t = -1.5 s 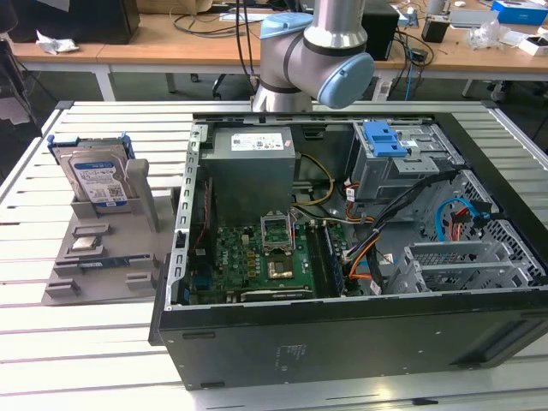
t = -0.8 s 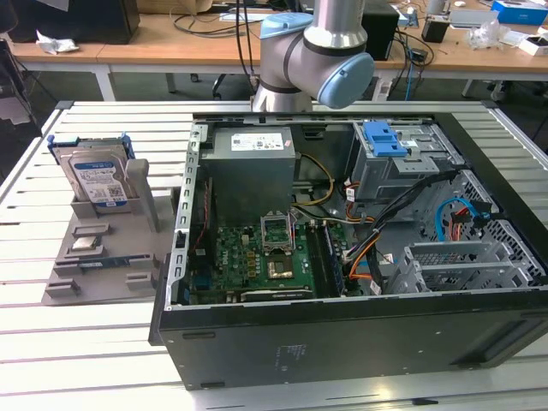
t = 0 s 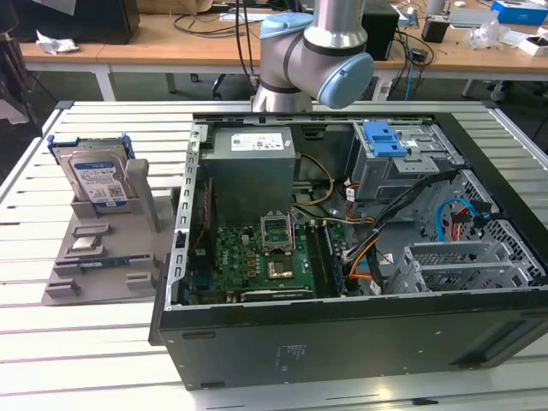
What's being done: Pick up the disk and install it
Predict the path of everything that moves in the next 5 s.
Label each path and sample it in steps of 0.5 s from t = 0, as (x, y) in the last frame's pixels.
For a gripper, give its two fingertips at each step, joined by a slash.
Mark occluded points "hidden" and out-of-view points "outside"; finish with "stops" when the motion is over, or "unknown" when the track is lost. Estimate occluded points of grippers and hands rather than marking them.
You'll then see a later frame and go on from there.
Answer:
gripper: (34, 137)/(34, 137) (35, 136)/(35, 137) (35, 136)/(35, 136) (36, 136)/(36, 136) (37, 136)/(36, 136) (41, 129)/(31, 143) (45, 120)/(25, 148) (49, 116)/(30, 143) (53, 114)/(35, 140) stops

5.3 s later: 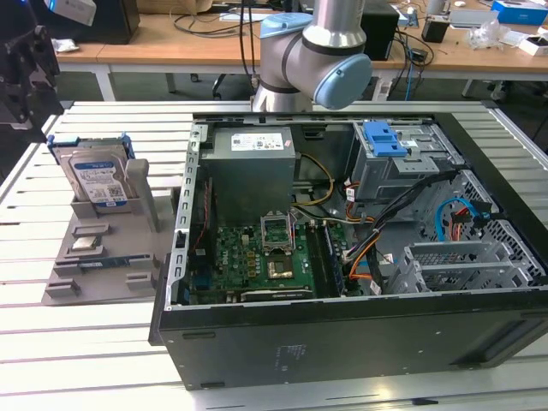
gripper: (56, 116)/(40, 142) (56, 117)/(40, 143) (57, 118)/(41, 145) (58, 120)/(42, 146) (59, 122)/(43, 148) (60, 123)/(44, 149) (63, 127)/(48, 153) (67, 128)/(53, 153) (72, 125)/(60, 150) (77, 129)/(65, 153) (79, 134)/(68, 158)

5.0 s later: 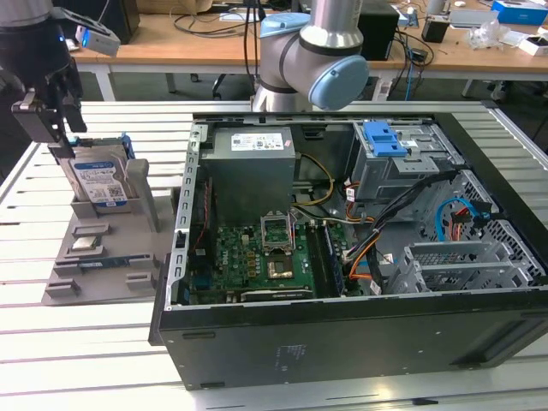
gripper: (79, 134)/(68, 158) (83, 138)/(72, 162) (85, 143)/(76, 167) (87, 147)/(78, 171) (88, 148)/(78, 172) (91, 148)/(81, 172) (89, 149)/(79, 172) (89, 151)/(80, 174) (90, 152)/(81, 176) (90, 154)/(82, 175) (88, 160)/(84, 171)

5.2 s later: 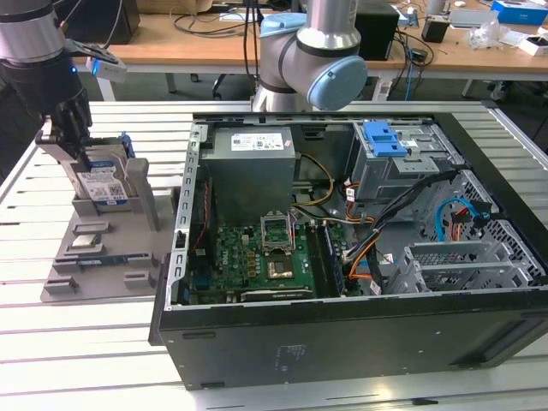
hard disk in blue caddy: (98, 173) (98, 173) (98, 173) (98, 172) (97, 169) (95, 166) (93, 160) (92, 154) (90, 148) (88, 142) (87, 137)
gripper: (88, 160)/(84, 171) (88, 160)/(84, 171) (88, 160)/(84, 171) (88, 159)/(83, 170) (87, 156)/(82, 167) (85, 153)/(81, 164) (83, 146)/(78, 158) (80, 140)/(75, 151) (78, 135)/(73, 146) (75, 127)/(70, 138) (73, 121)/(67, 133)

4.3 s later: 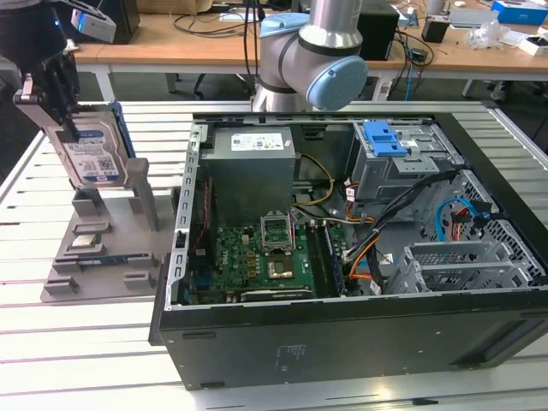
hard disk in blue caddy: (89, 145) (87, 139) (85, 133) (84, 127) (81, 121) (78, 111) (75, 101) (70, 90) (66, 78) (62, 66) (55, 50)
gripper: (77, 131)/(71, 142) (74, 124)/(68, 135) (71, 117)/(66, 128) (69, 111)/(63, 122) (66, 104)/(60, 115) (62, 95)/(56, 106) (58, 85)/(52, 96) (53, 72)/(46, 82) (48, 60)/(41, 70) (43, 47)/(35, 56) (35, 29)/(27, 38)

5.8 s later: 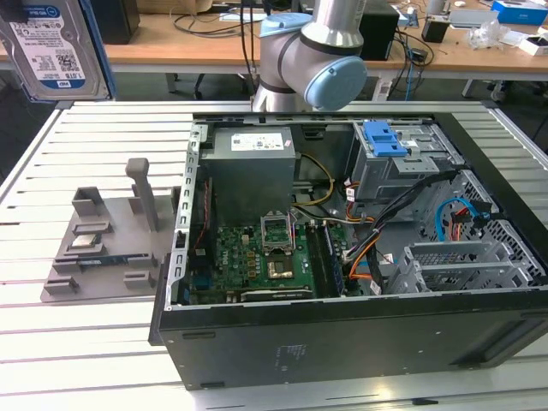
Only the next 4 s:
hard disk in blue caddy: (50, 35) (57, 35) (66, 35) (85, 35) (104, 36) (124, 36) (140, 36) (155, 36) (171, 36)
gripper: (28, 11)/(19, 20) (30, 11)/(21, 20) (44, 11)/(36, 20) (64, 12)/(56, 20) (81, 12)/(75, 21) (106, 12)/(100, 21) (124, 13)/(120, 21) (143, 13)/(139, 21) (159, 13)/(156, 22)

